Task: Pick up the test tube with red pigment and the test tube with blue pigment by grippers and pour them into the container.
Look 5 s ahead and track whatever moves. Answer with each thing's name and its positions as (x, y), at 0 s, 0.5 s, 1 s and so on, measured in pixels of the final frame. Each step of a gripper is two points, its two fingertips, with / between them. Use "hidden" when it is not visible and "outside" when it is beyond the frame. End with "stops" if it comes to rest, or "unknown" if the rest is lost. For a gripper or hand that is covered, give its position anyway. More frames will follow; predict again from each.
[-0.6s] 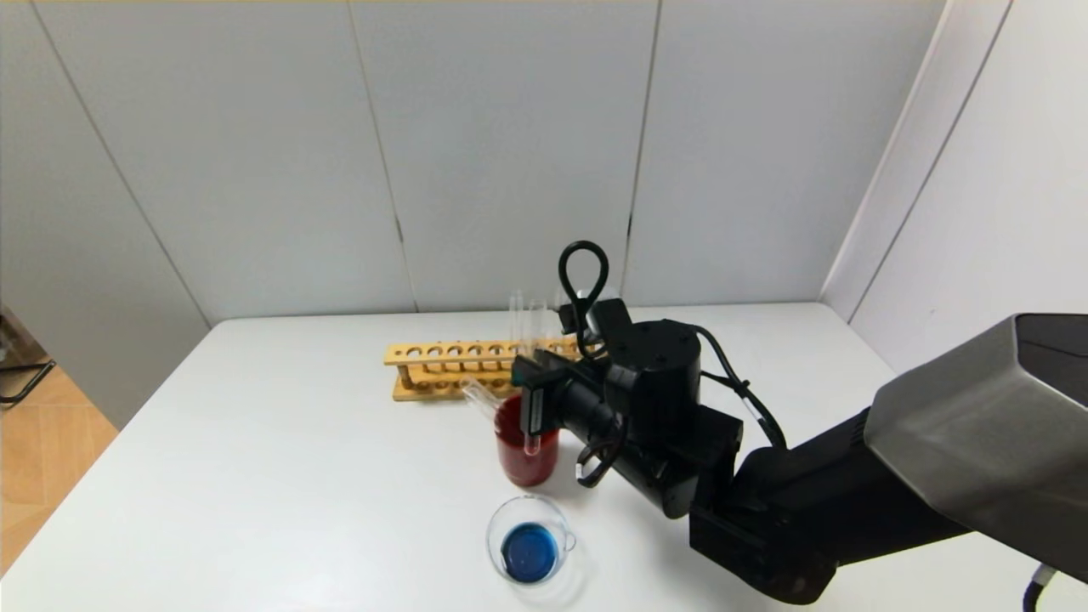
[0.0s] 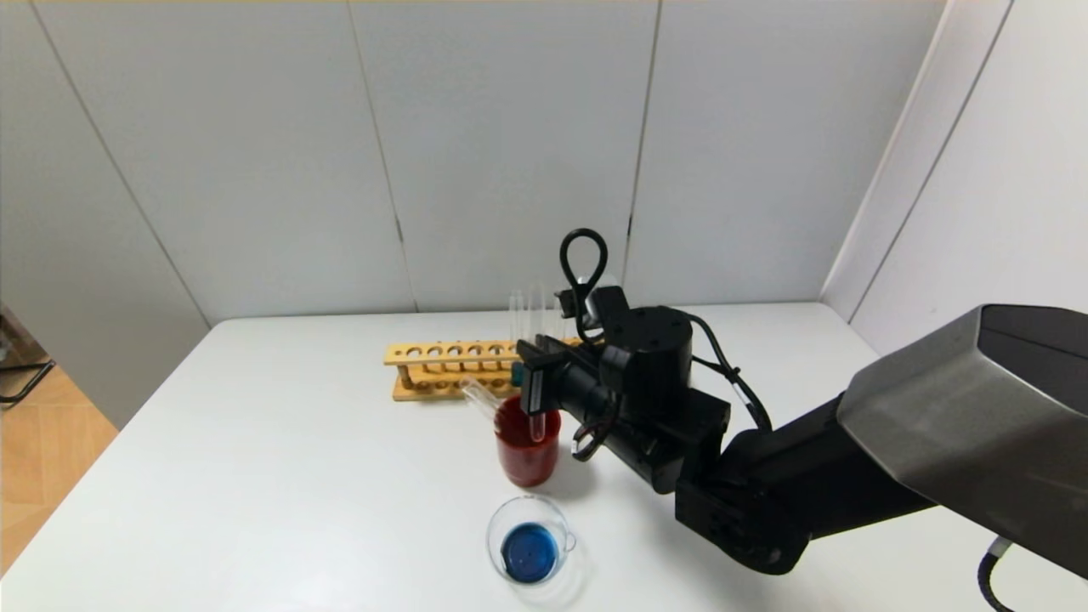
clear empty test tube: (539, 364) (537, 353) (536, 345) (535, 358) (535, 371) (537, 379) (535, 386) (532, 393) (528, 399) stops
black robot gripper: (522, 347)/(544, 340) (521, 336)/(543, 330) (520, 328)/(542, 323) (520, 339)/(542, 334) (519, 349)/(541, 342) (521, 353)/(544, 345) (519, 361)/(541, 352) (511, 369)/(545, 350) (498, 379)/(552, 342) (508, 349)/(576, 316) (527, 308)/(604, 289)

